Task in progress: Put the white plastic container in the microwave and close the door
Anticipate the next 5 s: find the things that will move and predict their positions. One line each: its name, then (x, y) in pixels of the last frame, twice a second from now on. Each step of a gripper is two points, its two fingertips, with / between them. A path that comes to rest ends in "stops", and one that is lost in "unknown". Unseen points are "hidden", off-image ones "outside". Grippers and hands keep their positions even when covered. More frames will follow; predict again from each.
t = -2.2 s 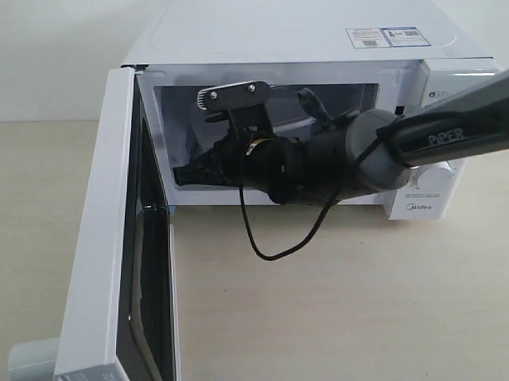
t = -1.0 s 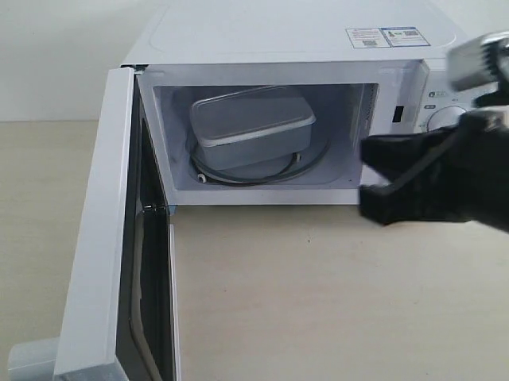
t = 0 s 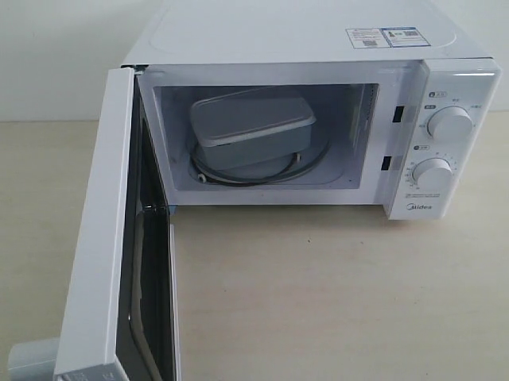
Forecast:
white microwave door: (126, 252) (126, 252) (126, 252) (126, 252) (126, 252) (126, 252) (126, 252) (126, 252) (126, 252) (148, 253) (187, 245)
robot's left gripper: outside outside outside outside outside outside outside outside outside (43, 162)/(46, 163) (114, 185)/(116, 186)

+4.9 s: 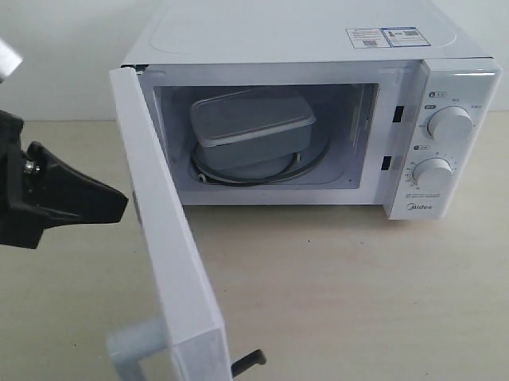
white microwave door: (171, 253) (252, 211) (273, 167) (273, 153) (273, 152) (273, 152) (273, 152) (273, 152) (273, 152) (272, 151) (271, 148)
robot's left gripper: (96, 189)/(98, 190) (184, 140)/(186, 141) (111, 86)/(114, 87) (94, 96)/(96, 98) (70, 91)/(73, 93) (71, 90)/(74, 91) (74, 91)/(76, 92) (75, 93)/(78, 95) (79, 100)/(82, 101) stops
robot's right gripper: outside outside outside outside outside outside (434, 75)/(435, 75) (306, 179)/(307, 179) (347, 120)/(347, 120) (352, 108)/(352, 108) (353, 95)/(353, 95)

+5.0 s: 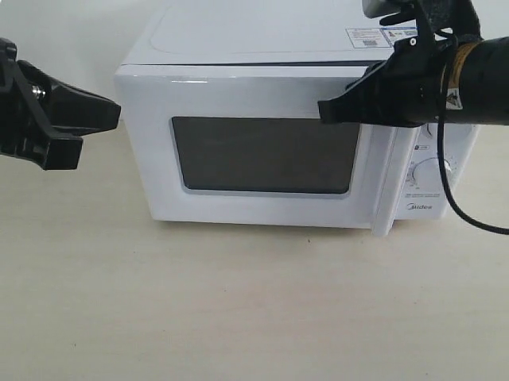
robot's left gripper: (79, 100)/(82, 101) (79, 99)/(81, 101) (74, 94)/(77, 95) (68, 85)/(71, 86) (68, 85)/(71, 86) (68, 85)/(71, 86) (68, 85)/(71, 86) (68, 84)/(70, 86) (68, 84)/(70, 86) (67, 83)/(69, 84) (65, 80)/(67, 81)
robot's right gripper: (353, 95)/(353, 95) (376, 91)/(376, 91) (355, 97)/(355, 97) (379, 105)/(379, 105) (379, 105)/(380, 105) (440, 32)/(440, 32) outside outside outside outside outside

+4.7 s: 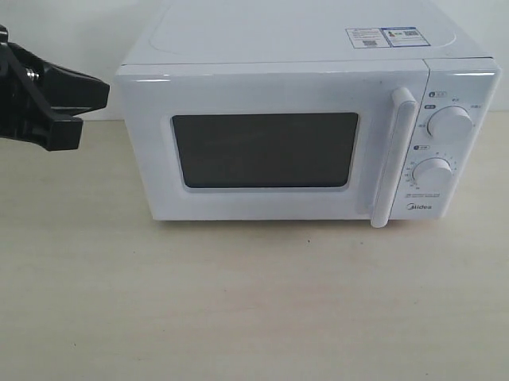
robot's left gripper: (65, 80)/(68, 82) (65, 80)/(67, 81) (65, 80)/(67, 81) (65, 80)/(67, 81) (63, 78)/(66, 79) outside outside outside outside stops

